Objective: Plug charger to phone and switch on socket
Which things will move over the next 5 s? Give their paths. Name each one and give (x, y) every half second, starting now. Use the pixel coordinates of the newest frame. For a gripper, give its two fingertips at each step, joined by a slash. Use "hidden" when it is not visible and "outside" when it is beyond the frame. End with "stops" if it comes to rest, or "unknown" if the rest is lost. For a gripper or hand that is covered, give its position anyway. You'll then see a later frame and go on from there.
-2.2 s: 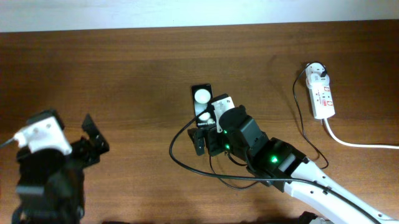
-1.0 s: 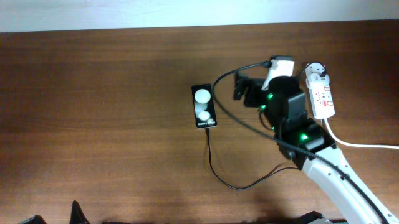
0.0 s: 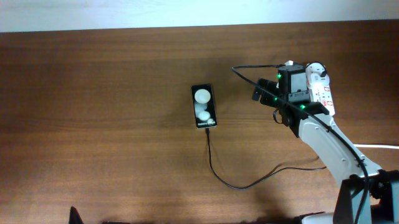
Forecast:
robot's left gripper: outside/(74, 209) outside/(70, 218) (47, 186)/(85, 170) (66, 173)/(100, 157) (78, 159)/(109, 144) (88, 157)/(117, 143) (88, 157)/(117, 142) (86, 151)/(116, 138) (93, 147)/(124, 138) (95, 148)/(126, 139) (102, 143)/(136, 140)
robot's right gripper: (259, 85)/(286, 92) (259, 85)/(286, 92) (259, 85)/(286, 92) (259, 85)/(286, 92) (259, 85)/(286, 92) (259, 85)/(286, 92) (259, 85)/(286, 92) (259, 85)/(286, 92) (256, 86)/(283, 93) (293, 99)/(293, 99) (317, 93)/(317, 93)

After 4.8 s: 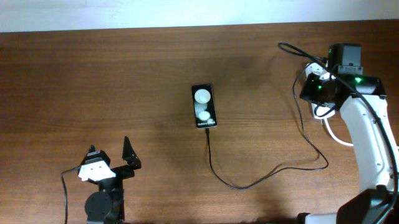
robot's left gripper: (94, 147)/(126, 138) (105, 143)/(139, 143) stops
robot's right gripper: (311, 93)/(311, 93) (322, 95)/(322, 95) (346, 97)/(346, 97) (336, 91)/(336, 91) (328, 86)/(328, 86) (326, 88)/(326, 88) (327, 86)/(327, 86) (325, 88)/(325, 88) (318, 90)/(318, 90) (330, 92)/(330, 92) (329, 86)/(329, 86)

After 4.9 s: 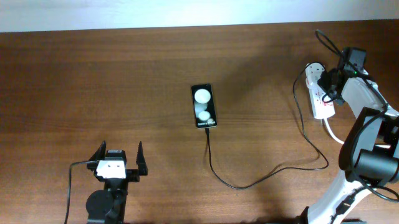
robot's right gripper: (330, 88)/(330, 88) (327, 87)/(327, 87) (327, 87)/(327, 87) (326, 87)/(326, 88) (325, 89)/(325, 89) (338, 95)/(338, 95) (315, 92)/(315, 92) (304, 110)/(340, 122) (312, 108)/(350, 121) (302, 130)/(335, 137) (292, 133)/(322, 139)

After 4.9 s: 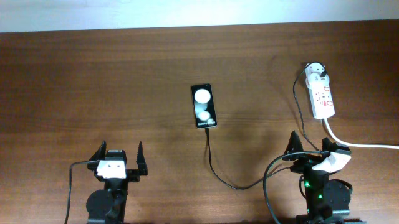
robot's right gripper: (294, 132)/(324, 138) (291, 131)/(322, 136) (287, 134)/(321, 134) stops

